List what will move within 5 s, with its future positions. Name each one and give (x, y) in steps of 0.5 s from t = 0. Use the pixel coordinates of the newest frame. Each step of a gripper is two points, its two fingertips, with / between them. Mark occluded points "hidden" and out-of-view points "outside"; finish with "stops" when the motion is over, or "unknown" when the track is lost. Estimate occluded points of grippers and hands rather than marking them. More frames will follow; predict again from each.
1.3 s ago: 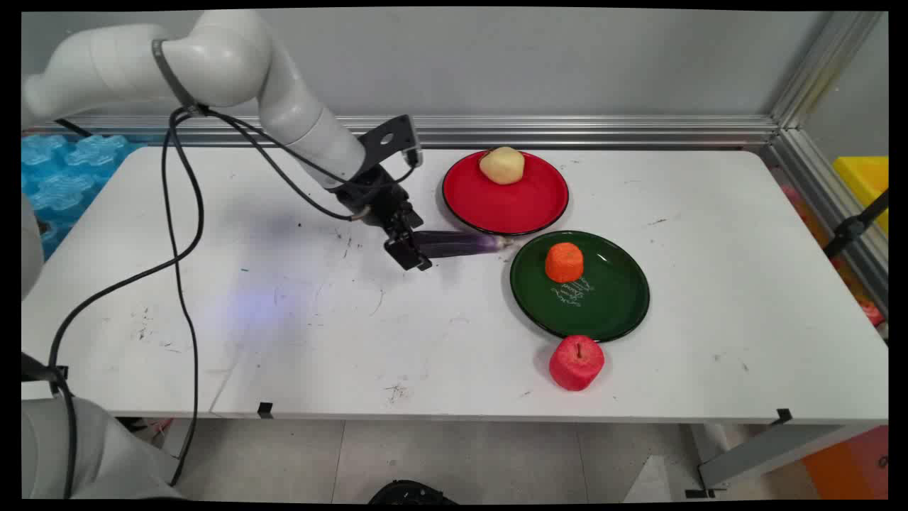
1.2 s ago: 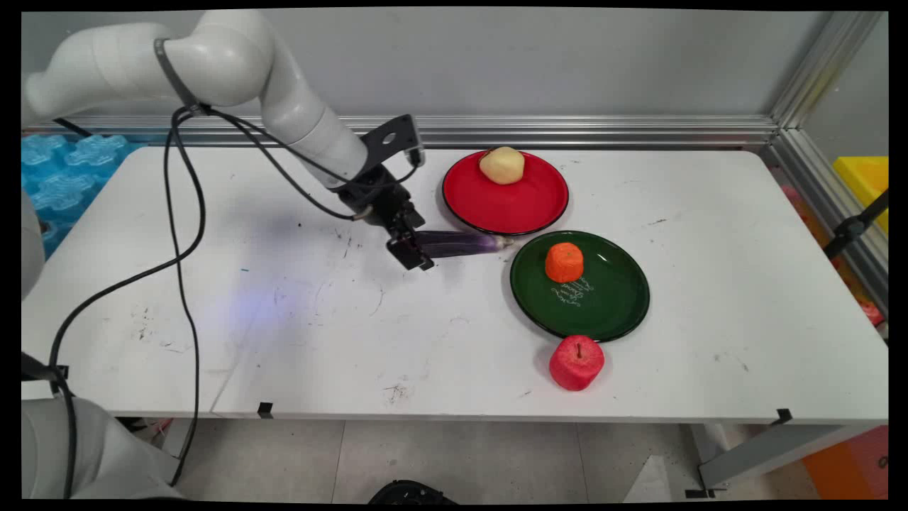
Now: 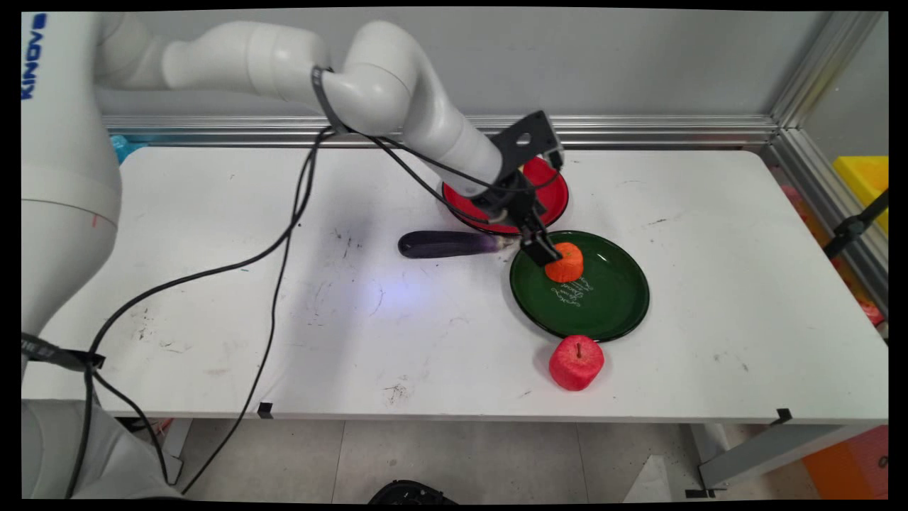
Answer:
orange carrot piece: (565, 263) (565, 263) (565, 263) (568, 261) (556, 252) (534, 245) (490, 251) (462, 257) (452, 262) (449, 266) (448, 273)
robot gripper: (556, 261)/(543, 216) (573, 275)/(560, 229) (577, 277)/(566, 241) (579, 274)/(571, 248) (569, 265)/(560, 239) (548, 258)/(540, 232) (502, 264)/(497, 238) (473, 272)/(470, 245) (463, 276)/(460, 249) (460, 280)/(457, 250) (459, 287)/(455, 251)

